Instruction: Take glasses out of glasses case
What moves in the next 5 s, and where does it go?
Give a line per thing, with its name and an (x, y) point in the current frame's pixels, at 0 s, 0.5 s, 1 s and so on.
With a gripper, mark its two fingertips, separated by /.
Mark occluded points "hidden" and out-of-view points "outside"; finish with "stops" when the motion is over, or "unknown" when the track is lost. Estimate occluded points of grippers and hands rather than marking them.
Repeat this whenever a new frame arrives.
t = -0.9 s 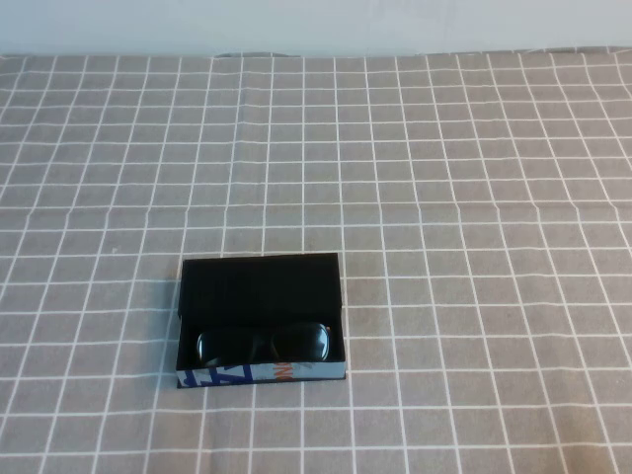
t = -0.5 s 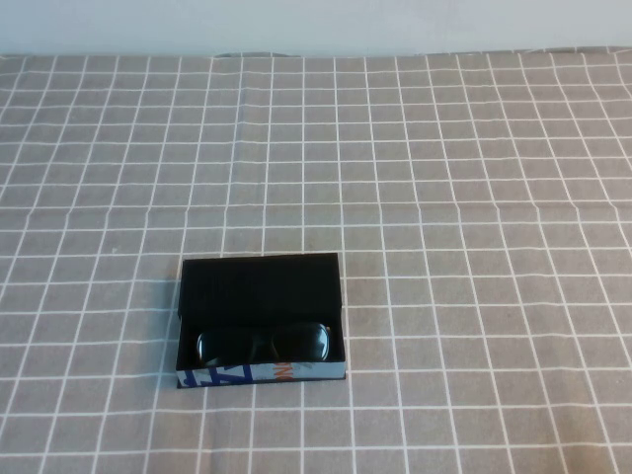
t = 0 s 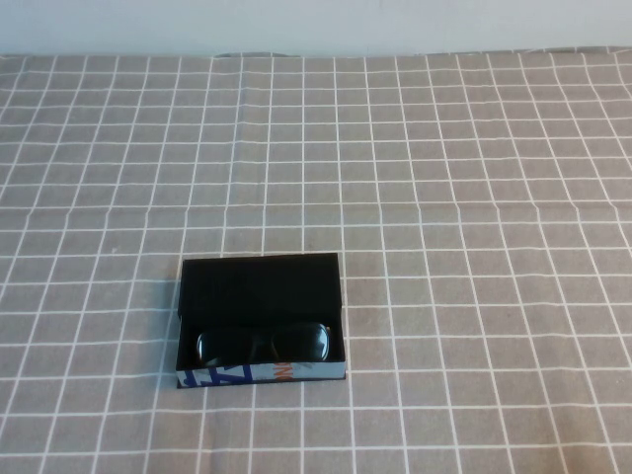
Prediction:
black glasses case with printed front: (262, 320) (262, 320) (262, 320) (262, 321) (263, 326) (264, 333) stops
robot's right gripper: outside outside outside (488, 313)/(488, 313) (298, 352)/(298, 345) (257, 351)/(254, 323) (263, 363)/(259, 335) (271, 361)/(267, 336) (263, 353)/(258, 321) (267, 352)/(262, 323) (273, 364)/(269, 340)

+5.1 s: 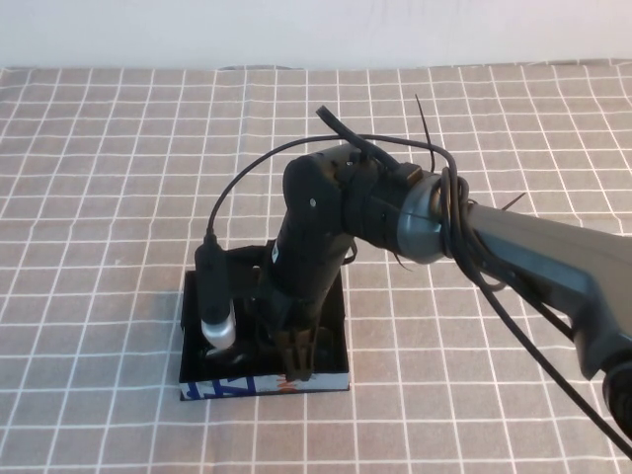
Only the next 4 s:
black sunglasses: (267, 352) (307, 265) (455, 331) (443, 340) (437, 344) stops
black glasses case with printed front: (264, 333) (268, 321) (266, 316) stops
robot's right gripper: (270, 357)/(268, 341) (294, 266)/(295, 264) (446, 312)/(449, 311) (434, 324)/(458, 323) (492, 308)/(499, 307) (571, 367)/(571, 367) outside outside outside

